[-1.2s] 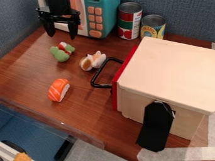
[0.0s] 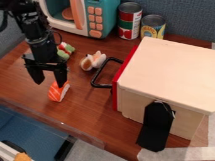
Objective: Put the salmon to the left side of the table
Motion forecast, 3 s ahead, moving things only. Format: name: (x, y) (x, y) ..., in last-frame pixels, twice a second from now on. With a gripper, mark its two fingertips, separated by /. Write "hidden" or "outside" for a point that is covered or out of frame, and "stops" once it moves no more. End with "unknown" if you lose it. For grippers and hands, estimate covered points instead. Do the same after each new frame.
salmon sushi toy: (59, 90) (55, 90) (53, 73) (47, 51) (39, 43) (37, 43) (38, 45)
black robot gripper: (39, 84)/(60, 87) (45, 91)/(64, 96) (46, 74)/(63, 78) (40, 52)/(57, 55) (33, 45)/(48, 48) (31, 45)/(46, 48) (30, 44)/(48, 47)

